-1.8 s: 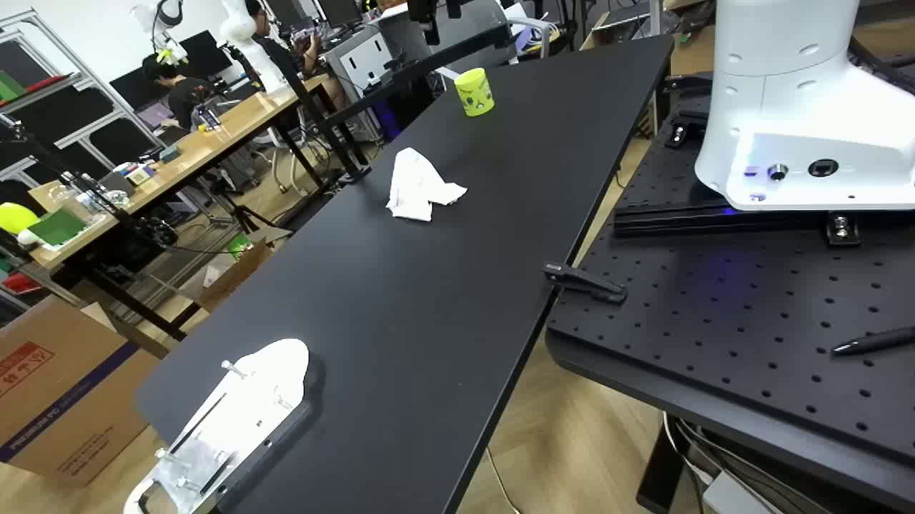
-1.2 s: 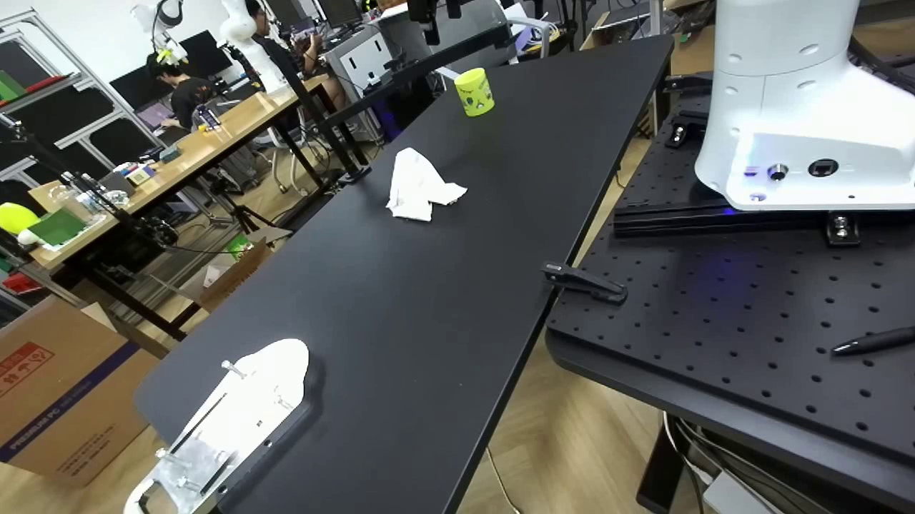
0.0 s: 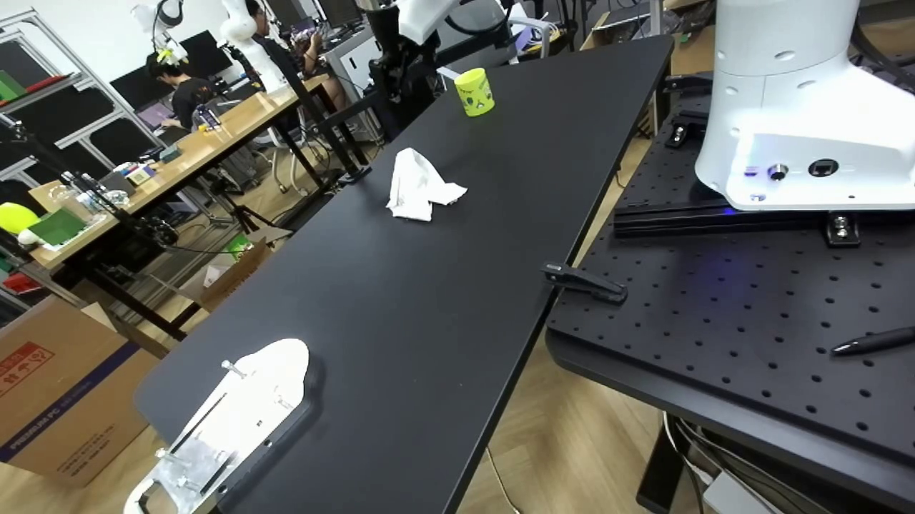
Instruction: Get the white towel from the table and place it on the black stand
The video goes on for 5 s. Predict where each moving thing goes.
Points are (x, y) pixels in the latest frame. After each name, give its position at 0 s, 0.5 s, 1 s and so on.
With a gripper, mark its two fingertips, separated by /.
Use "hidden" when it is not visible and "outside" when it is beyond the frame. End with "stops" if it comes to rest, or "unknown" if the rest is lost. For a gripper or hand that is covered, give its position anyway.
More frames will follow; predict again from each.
white towel: (420, 186) (420, 186) (420, 186) (420, 186) (420, 187) (415, 177) (399, 130) (407, 51) (447, 19) (474, 33) (482, 42)
black robot gripper: (392, 107)/(412, 84) (395, 125)/(415, 100) (399, 144)/(419, 115) (401, 159)/(418, 134) (401, 169)/(409, 159) (392, 155)/(398, 149) (375, 98)/(381, 91) (363, 51)/(369, 44) outside (465, 7)/(470, 3) (478, 11)/(484, 7)

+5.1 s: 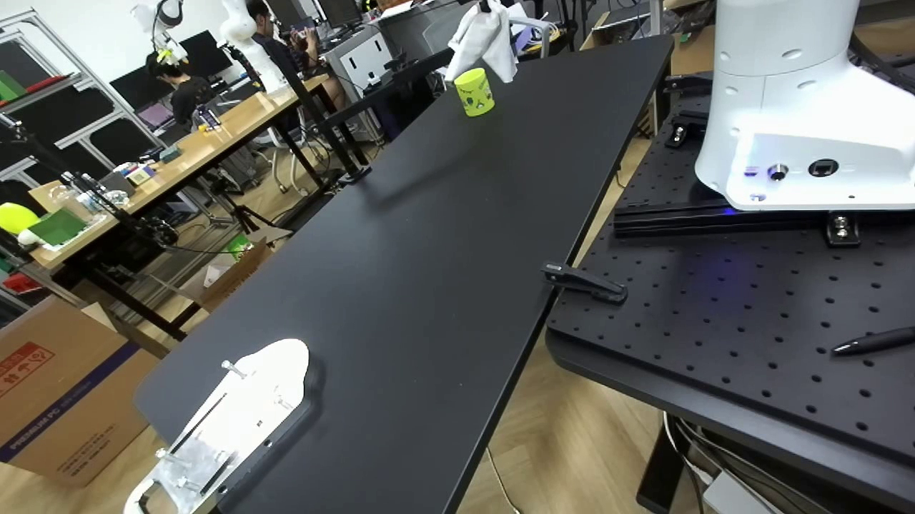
white towel: (483, 43) (482, 50) (481, 64) (492, 113) (502, 147) (502, 147) (502, 147) (502, 147) (502, 148) (495, 150) (480, 149)
black robot gripper: (483, 13)/(489, 9) (482, 21)/(488, 15) (467, 18)/(484, 5) (464, 26)/(483, 10) (462, 56)/(477, 43) (459, 109)/(473, 88) (483, 124)/(505, 87) (498, 143)/(523, 104) (508, 164)/(535, 134) (502, 167)/(518, 154) (477, 164)/(486, 156)

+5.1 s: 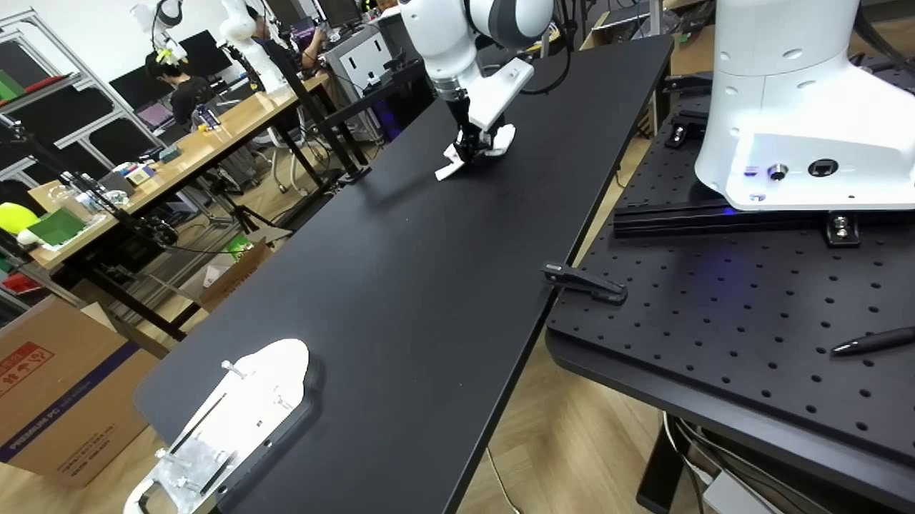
white towel: (476, 148) (452, 146) (434, 105) (423, 62) (426, 42) (441, 47) (456, 52) (467, 53) (467, 53) (465, 58) (470, 61)
black robot gripper: (469, 163)/(478, 156) (442, 140)/(453, 129) (414, 88)/(431, 75) (396, 34)/(412, 24) (400, 10)/(415, 2) (425, 16)/(440, 9) (449, 22)/(465, 15) (468, 24)/(483, 16) (479, 24)/(499, 14) (469, 22)/(496, 6) (453, 17)/(482, 0)

